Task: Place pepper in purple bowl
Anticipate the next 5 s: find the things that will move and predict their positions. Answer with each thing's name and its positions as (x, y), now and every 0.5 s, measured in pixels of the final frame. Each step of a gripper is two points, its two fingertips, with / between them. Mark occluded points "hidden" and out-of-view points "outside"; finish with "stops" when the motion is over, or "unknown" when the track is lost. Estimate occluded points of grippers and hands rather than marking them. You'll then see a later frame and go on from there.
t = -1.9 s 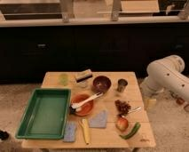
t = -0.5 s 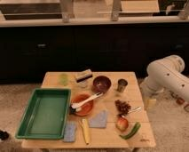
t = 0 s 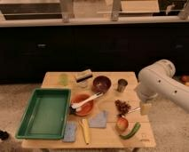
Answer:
robot's right gripper: (144, 115)/(136, 93) (144, 119)/(134, 97) (142, 123)/(130, 101) (141, 127)/(129, 105) (138, 133)/(126, 111) (135, 137)/(123, 115) (135, 139)/(124, 117) (139, 140)/(128, 118) (143, 141)/(132, 119) (144, 144)/(133, 121) (141, 146)/(130, 124)

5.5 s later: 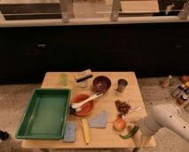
green chili pepper: (131, 133) (131, 133) (131, 135) (131, 136) (130, 136) (128, 136) (128, 135) (127, 130) (125, 125) (123, 120) (121, 115)
robot's right gripper: (141, 147)/(131, 125) (142, 147)/(132, 125) (139, 145)/(131, 128) (135, 138)/(134, 135) (135, 137)/(134, 136) (133, 138)/(132, 137) (133, 136)/(132, 135) (135, 134)/(134, 133) (137, 130)/(136, 129) (136, 123)/(134, 121) (134, 119)/(132, 115)

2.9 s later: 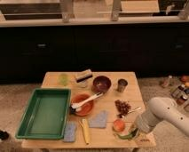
green chili pepper: (129, 136) (127, 131) (125, 126) (123, 121) (121, 116) (120, 111) (118, 106) (116, 101) (114, 96) (112, 91) (111, 88)
robot's right gripper: (133, 137)/(132, 136) (134, 134)/(134, 133) (136, 131)/(136, 130) (138, 127)/(136, 123) (135, 120)/(132, 116) (131, 110)/(130, 109) (125, 106)/(124, 105) (124, 100)/(123, 98) (120, 96)/(119, 95) (117, 92)/(116, 91) (114, 90)/(114, 89)

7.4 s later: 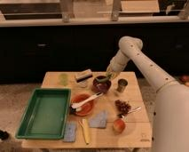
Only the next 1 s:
robot's right gripper: (109, 80)/(108, 79) (110, 80)/(108, 77) (111, 81)/(107, 75)

